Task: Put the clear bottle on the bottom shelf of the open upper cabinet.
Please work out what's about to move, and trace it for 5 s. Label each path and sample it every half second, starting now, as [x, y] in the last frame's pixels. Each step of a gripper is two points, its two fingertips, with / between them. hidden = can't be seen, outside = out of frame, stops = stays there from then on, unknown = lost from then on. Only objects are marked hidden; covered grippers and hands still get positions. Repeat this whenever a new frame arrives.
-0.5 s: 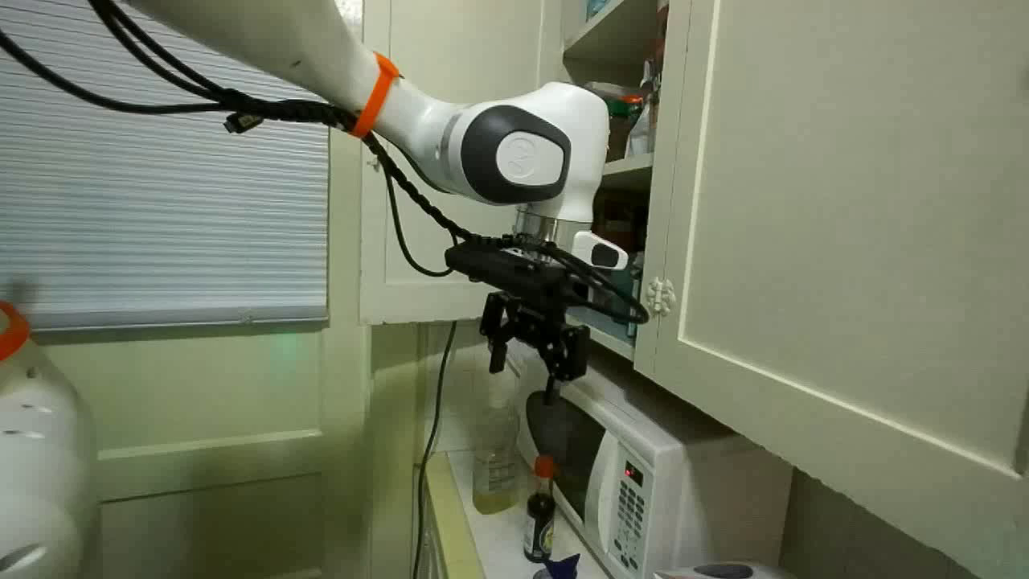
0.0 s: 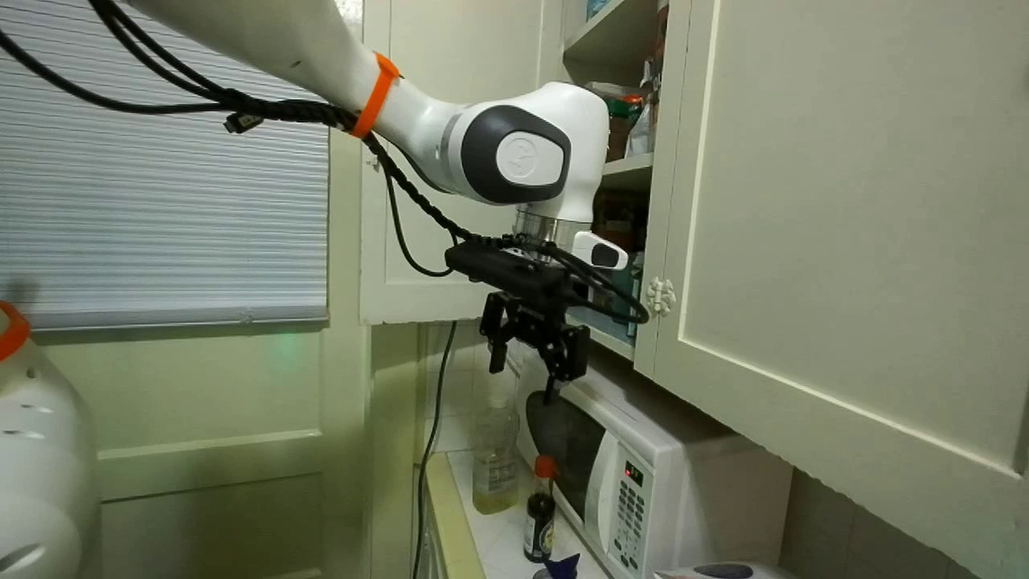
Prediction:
gripper: [550, 403]/[499, 374] [497, 385]/[460, 362] [483, 381]/[450, 363] [480, 381]/[448, 363] [470, 407]/[446, 386] [480, 404]/[456, 384] [479, 405]/[455, 385] [483, 415]/[461, 393] [490, 426]/[469, 405] [495, 434]/[478, 413] [504, 436]/[491, 422]

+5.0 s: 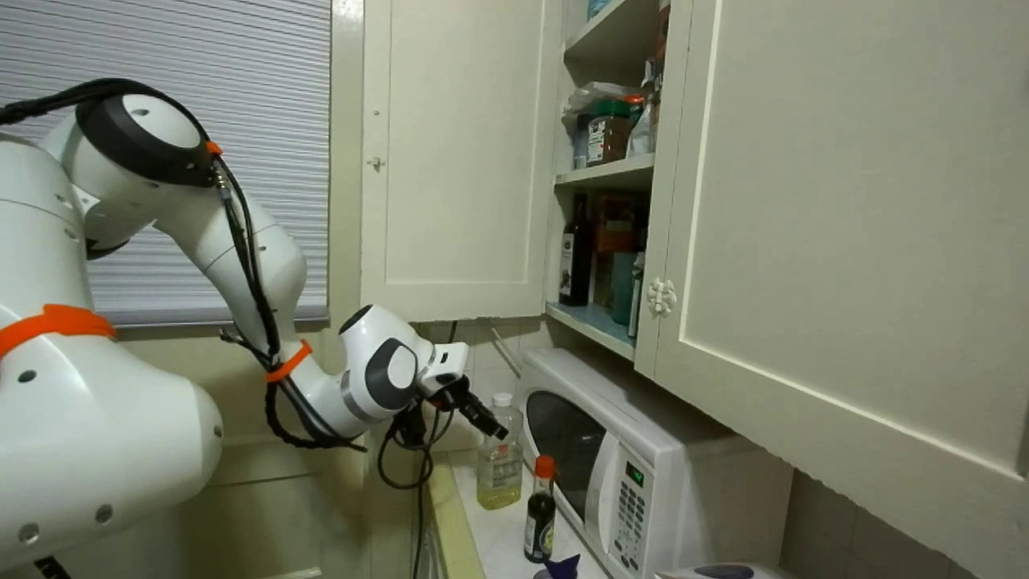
clear bottle with yellow liquid: [500, 454] [516, 407] [532, 361] [535, 288] [549, 251] [567, 254] [570, 255] [571, 258] [583, 262] stops
gripper: [504, 436]/[491, 422] [512, 422]/[499, 411] [541, 359]/[530, 349] [541, 266]/[529, 256] [554, 224]/[539, 219] [573, 232]/[555, 228] [579, 233]/[560, 228] [580, 241]/[561, 234] [591, 251]/[574, 243] [590, 250]/[565, 238] [585, 251]/[560, 243]

